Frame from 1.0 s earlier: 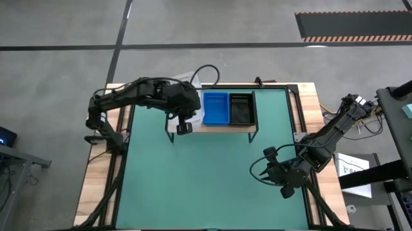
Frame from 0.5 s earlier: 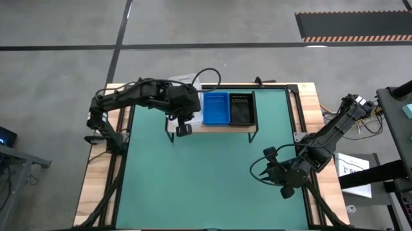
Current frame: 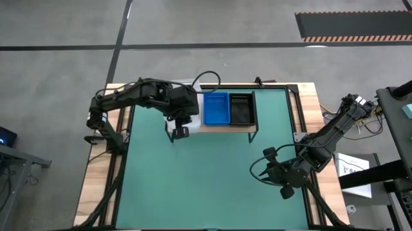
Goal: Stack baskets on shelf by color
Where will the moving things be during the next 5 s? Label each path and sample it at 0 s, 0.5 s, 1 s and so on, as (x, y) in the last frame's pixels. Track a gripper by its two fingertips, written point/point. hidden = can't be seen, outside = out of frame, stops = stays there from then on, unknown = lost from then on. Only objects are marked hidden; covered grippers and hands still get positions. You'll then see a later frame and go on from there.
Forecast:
robot's left gripper: (191, 120)/(191, 120) (191, 116)/(191, 124) (185, 113)/(185, 114) (171, 99)/(171, 99) (170, 102)/(170, 102) (180, 105)/(180, 106) (193, 158)/(193, 158) (178, 139)/(178, 139) (161, 135)/(161, 135) (161, 137)/(161, 137) (164, 139)/(164, 140)
robot's right gripper: (260, 180)/(259, 177) (260, 180)/(259, 177) (259, 179)/(258, 177) (258, 181)/(256, 178) (257, 181)/(256, 178) (257, 181)/(256, 179) (240, 173)/(239, 171) (239, 142)/(239, 142) (253, 133)/(253, 133) (266, 131)/(266, 131) (257, 146)/(257, 146)

